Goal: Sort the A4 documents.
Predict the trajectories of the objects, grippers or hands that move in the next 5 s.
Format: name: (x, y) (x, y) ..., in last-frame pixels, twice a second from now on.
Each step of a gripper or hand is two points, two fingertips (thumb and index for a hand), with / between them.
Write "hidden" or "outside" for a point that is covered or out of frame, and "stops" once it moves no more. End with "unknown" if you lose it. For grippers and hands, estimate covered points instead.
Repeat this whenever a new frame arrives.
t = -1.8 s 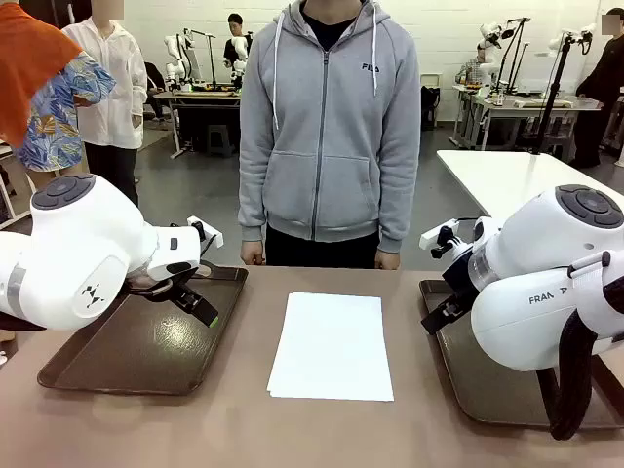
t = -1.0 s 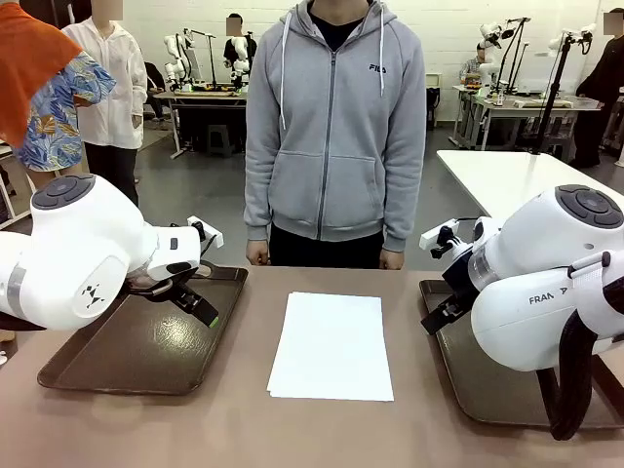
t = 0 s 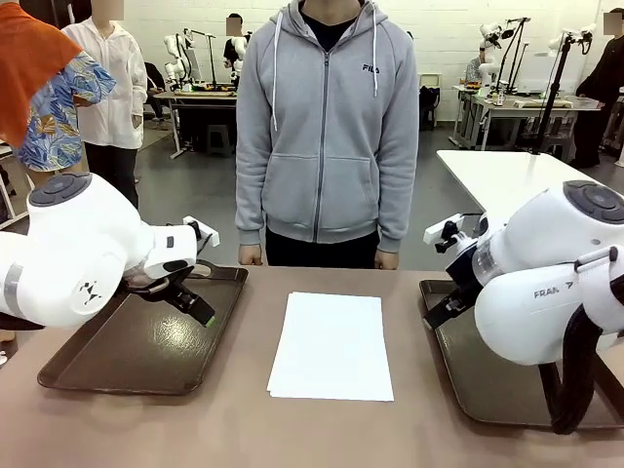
hand on the left: (257, 264)/(249, 266) (260, 264)/(252, 267) (261, 264)/(253, 267) (261, 264)/(253, 267) (261, 264)/(252, 267) (261, 264)/(252, 267) (262, 263)/(253, 266) (275, 254)/(266, 263) (306, 273)/(279, 288) (312, 303)/(273, 315) (294, 302)/(272, 304)
hand on the right: (377, 267)/(385, 271) (380, 267)/(388, 271) (380, 267)/(388, 271) (380, 267)/(388, 271) (380, 267)/(388, 271) (380, 267)/(388, 271) (382, 268)/(390, 271) (384, 262)/(393, 267) (381, 275)/(394, 286) (372, 299)/(386, 315) (369, 299)/(382, 316)
robot's left gripper: (208, 321)/(177, 300) (157, 284)/(126, 270) (94, 249)/(72, 240) (74, 243)/(54, 236) (74, 242)/(54, 235) (76, 247)/(57, 240) (77, 251)/(57, 243) stops
robot's right gripper: (461, 300)/(427, 321) (510, 268)/(477, 280) (582, 239)/(556, 245) (572, 235)/(548, 241) (572, 240)/(548, 248) (573, 251)/(549, 260) (579, 252)/(554, 261) stops

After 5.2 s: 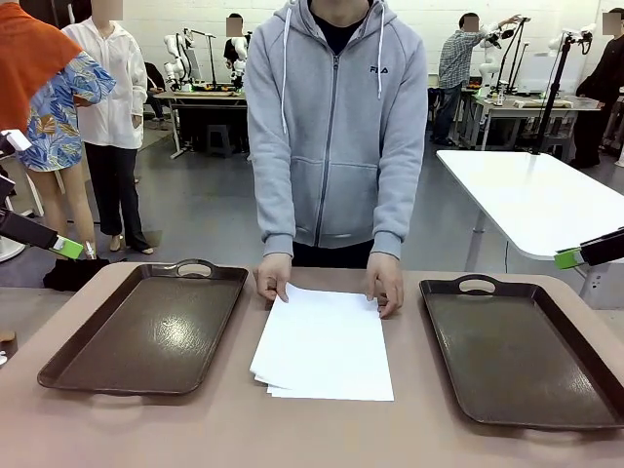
white A4 sheet: (319, 339) (313, 321) (325, 260) (330, 237) (332, 227) (333, 214) (331, 199) (331, 212) (326, 212) (321, 216) (318, 216)
hand on the left: (287, 301)/(273, 297) (280, 279)/(270, 281) (287, 236)/(275, 238) (292, 218)/(279, 223) (295, 209)/(282, 217) (295, 200)/(285, 211) (289, 191)/(294, 208) (289, 209)/(288, 216) (287, 208)/(286, 216) (282, 211)/(276, 217) (278, 212)/(269, 216)
hand on the right: (370, 299)/(382, 316) (375, 292)/(381, 309) (379, 242)/(383, 260) (379, 226)/(386, 240) (377, 221)/(390, 229) (386, 202)/(403, 209) (446, 173)/(461, 186) (490, 270)/(520, 294) (490, 269)/(519, 295) (488, 263)/(519, 288) (486, 258)/(515, 282)

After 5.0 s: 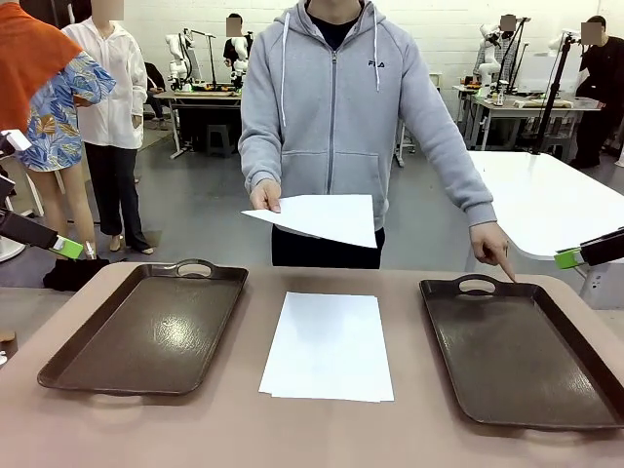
robot's right gripper: (583, 251)/(558, 261) (535, 262)/(518, 264) (451, 253)/(437, 237) (413, 250)/(403, 218) (389, 239)/(382, 200) (373, 246)/(363, 209) (357, 231)/(350, 191) (351, 230)/(345, 189) (345, 225)/(341, 198) (342, 218)/(340, 206) (340, 212)/(340, 211)

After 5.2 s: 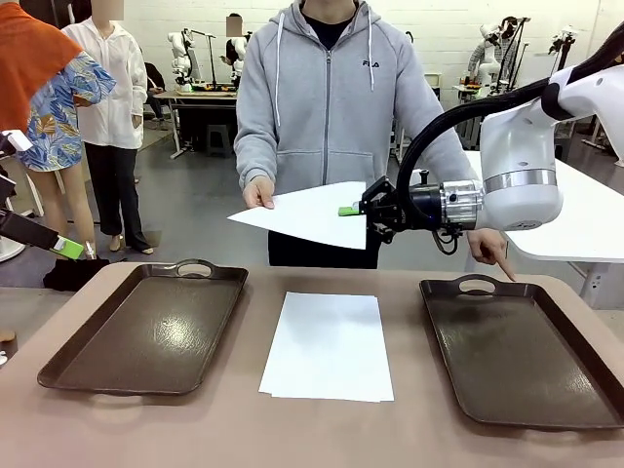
white A4 sheet: (309, 214) (310, 224) (321, 238) (330, 241) (331, 240) (333, 239) (374, 237) (422, 251) (450, 277) (458, 305) (482, 320)
hand on the left: (271, 208)/(258, 213) (273, 216)/(264, 223) (269, 243)/(266, 250) (261, 261)/(255, 264) stops
robot's right gripper: (340, 212)/(340, 211) (339, 212)/(339, 212) (339, 212)/(339, 212) (339, 212)/(339, 212) (339, 212)/(339, 212) (339, 212)/(339, 212) (376, 199)/(376, 198) (441, 209)/(441, 209) (452, 238)/(451, 237) (465, 271)/(465, 271) (488, 286)/(488, 286)

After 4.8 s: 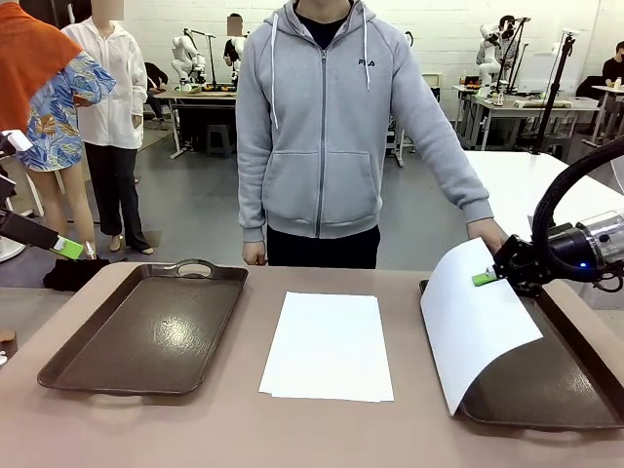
white A4 sheet: (473, 318) (491, 324) (501, 331) (508, 336) (508, 341) (507, 342) (509, 343) (511, 345) (511, 348) stops
hand on the right: (486, 256)/(514, 279) (487, 255)/(514, 278) (487, 255)/(514, 276) (487, 255)/(513, 275) (486, 253)/(513, 273) (486, 252)/(513, 271) (482, 248)/(505, 270) (414, 249)/(423, 259) (384, 256)/(389, 263) (377, 260)/(382, 266) (377, 260)/(382, 267)
robot's right gripper: (474, 282)/(473, 282) (505, 293)/(505, 293) (516, 305)/(516, 305) (522, 309)/(522, 309) (523, 320)/(523, 320) (523, 323)/(522, 323) (531, 326)/(520, 321) (544, 325)/(521, 315) (558, 322)/(523, 308) stops

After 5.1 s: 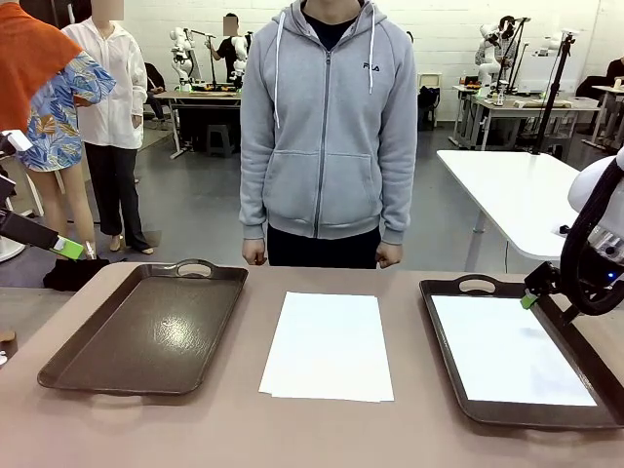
white A4 sheet: (325, 346) (325, 346) (325, 346) (325, 346) (325, 346) (325, 346) (325, 346) (325, 346) (320, 346) (299, 344) (304, 322)
hand on the left: (260, 262)/(253, 264) (260, 263)/(253, 264) (260, 263)/(253, 264) (260, 263)/(253, 264) (260, 263)/(253, 264) (260, 263)/(253, 264) (261, 264)/(253, 265) (274, 269)/(260, 274) (307, 291)/(271, 306) (288, 300)/(264, 299) (281, 271)/(269, 276)
hand on the right: (377, 260)/(382, 267) (377, 260)/(382, 267) (377, 260)/(382, 267) (377, 260)/(382, 267) (376, 259)/(381, 266) (376, 261)/(382, 268) (377, 261)/(382, 268) (373, 260)/(382, 273) (368, 285)/(385, 307) (359, 290)/(375, 313) (357, 285)/(372, 311)
robot's right gripper: (561, 320)/(523, 305) (561, 320)/(523, 305) (578, 274)/(539, 266) (585, 196)/(555, 192) (593, 199)/(593, 194) (573, 220)/(572, 220) (560, 224)/(555, 227) stops

